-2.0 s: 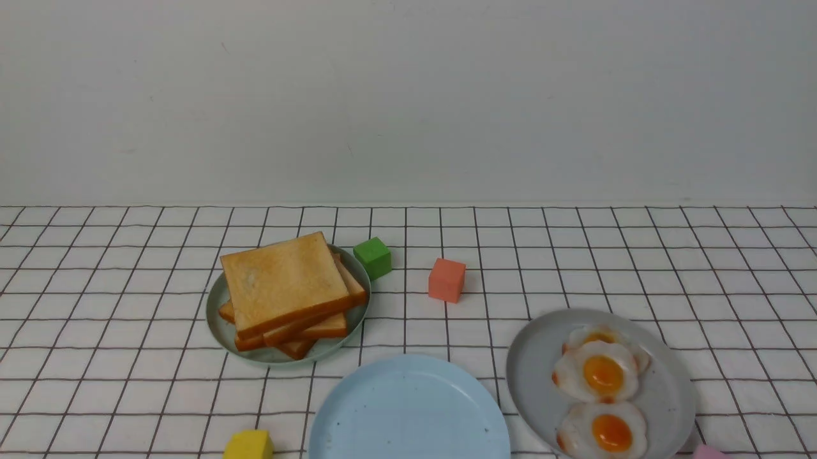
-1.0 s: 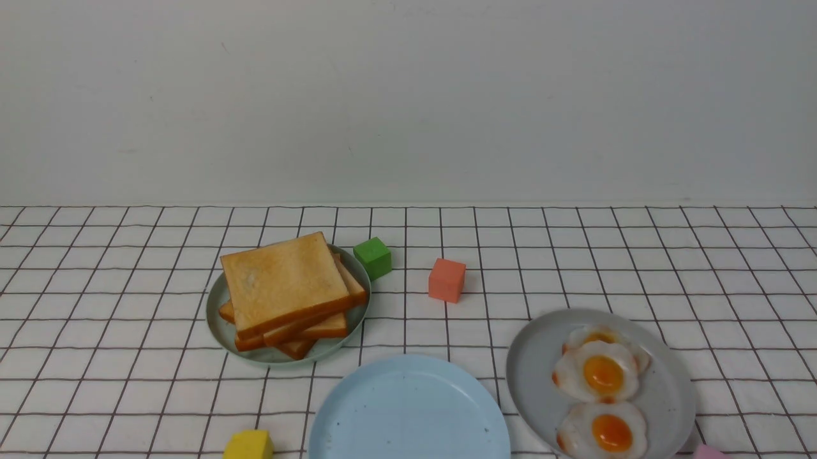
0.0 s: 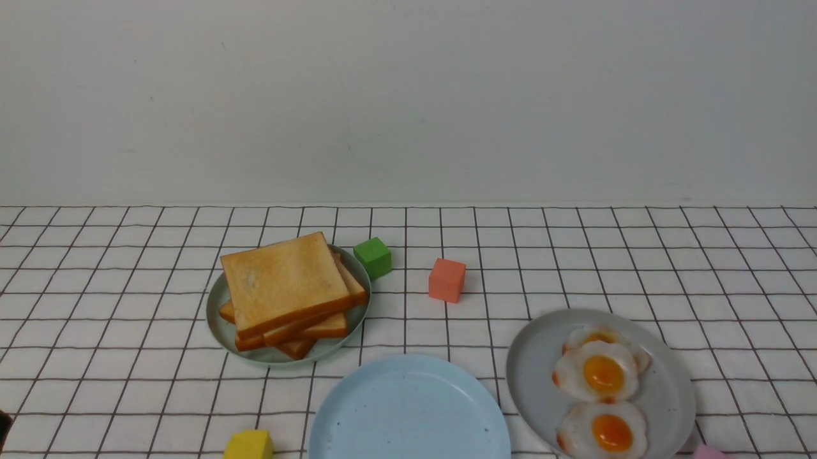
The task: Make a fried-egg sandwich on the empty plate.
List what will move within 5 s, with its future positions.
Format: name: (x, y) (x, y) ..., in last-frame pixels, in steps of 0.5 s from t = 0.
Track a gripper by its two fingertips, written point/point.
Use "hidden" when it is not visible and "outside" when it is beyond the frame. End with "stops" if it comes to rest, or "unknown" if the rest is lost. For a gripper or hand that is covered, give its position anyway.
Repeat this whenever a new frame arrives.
toast slice: (285, 284) (285, 284) (285, 284) (285, 284) (285, 284) (285, 284) (316, 323) (354, 371) (393, 419) stops
robot's left gripper: outside outside outside (140, 330)/(166, 312) (223, 304)/(255, 283) (233, 312)/(269, 292) (244, 305)/(247, 304) (333, 361)/(336, 359) (337, 445)/(352, 439) (291, 400)/(356, 384) (354, 407)/(354, 407)
robot's right gripper: outside outside outside outside (742, 382)/(781, 385) (728, 374)/(766, 376) (727, 374)/(766, 376) (725, 373)/(764, 376) (720, 368)/(757, 373) (686, 334)/(740, 346) (610, 349)/(661, 357)

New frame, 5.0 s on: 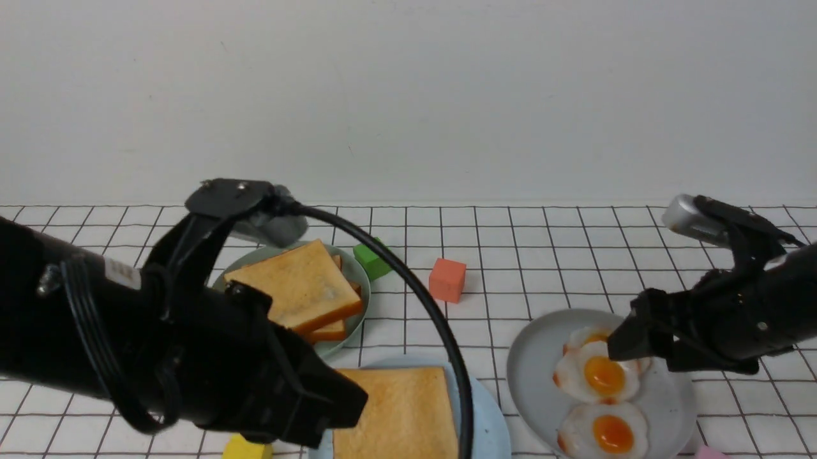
fried egg: (596, 372) (596, 372) (596, 372) (589, 370) (593, 369) (585, 354) (506, 361) (399, 406) (394, 425) stops
robot's left gripper: (354, 407)/(354, 407) (389, 437)/(389, 437) (389, 432)/(389, 432) (372, 434)/(372, 434) (370, 434)/(370, 434) (369, 433)/(369, 433) (346, 418)/(346, 419) (290, 386)/(292, 387) (285, 386)/(304, 391) (232, 319)/(253, 312) (227, 306)/(270, 288)
robot's right gripper: (610, 349)/(661, 357) (617, 345)/(663, 352) (617, 357)/(635, 361) (619, 364)/(630, 366) (626, 358)/(635, 360) (618, 340)/(625, 341) (562, 318)/(567, 320) (429, 394)/(437, 395) (497, 333)/(546, 332) (647, 346)/(689, 327) (641, 386)/(679, 362)

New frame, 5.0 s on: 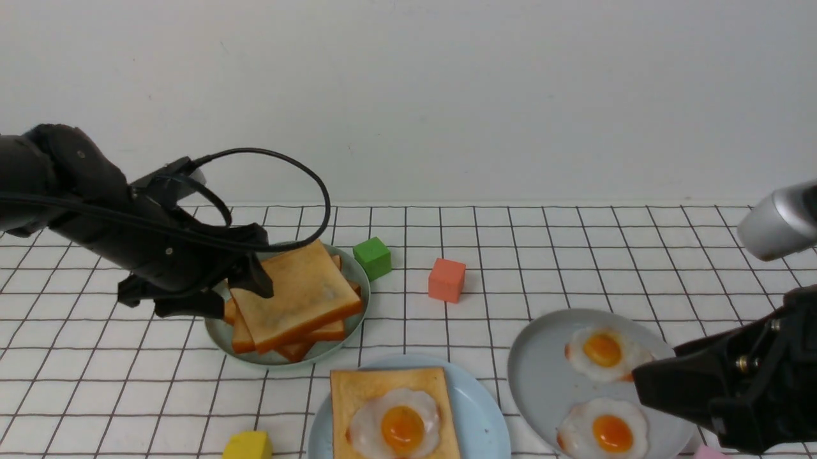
toast slice: (292, 293) (301, 292) (305, 273) (400, 403) (400, 412) stops
robot's left gripper: (227, 306)/(270, 288) (252, 312)/(274, 300) (259, 278)/(261, 277) (346, 403)/(348, 402) (321, 415)/(366, 401) (275, 350)/(315, 341) outside outside outside outside outside
robot's right gripper: (641, 386)/(679, 362) (641, 386)/(679, 363) (641, 386)/(679, 363) (640, 382)/(678, 358) (650, 376)/(665, 368) outside outside stops

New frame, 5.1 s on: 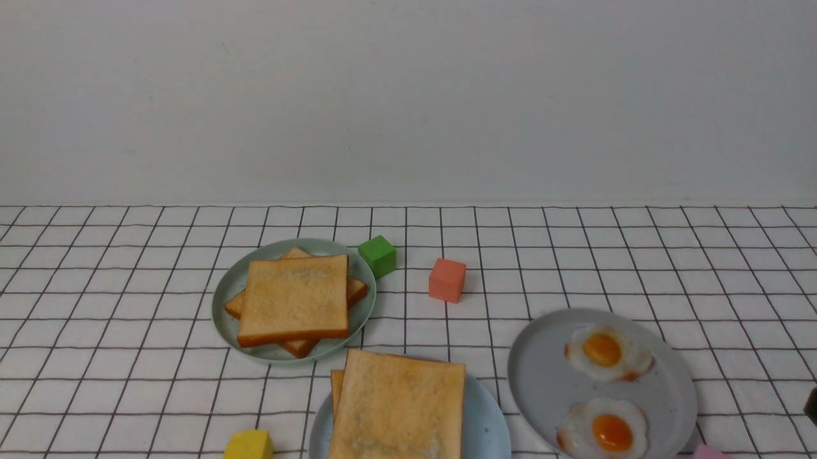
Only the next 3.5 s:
robot's right gripper: (816, 401)/outside outside outside outside stops

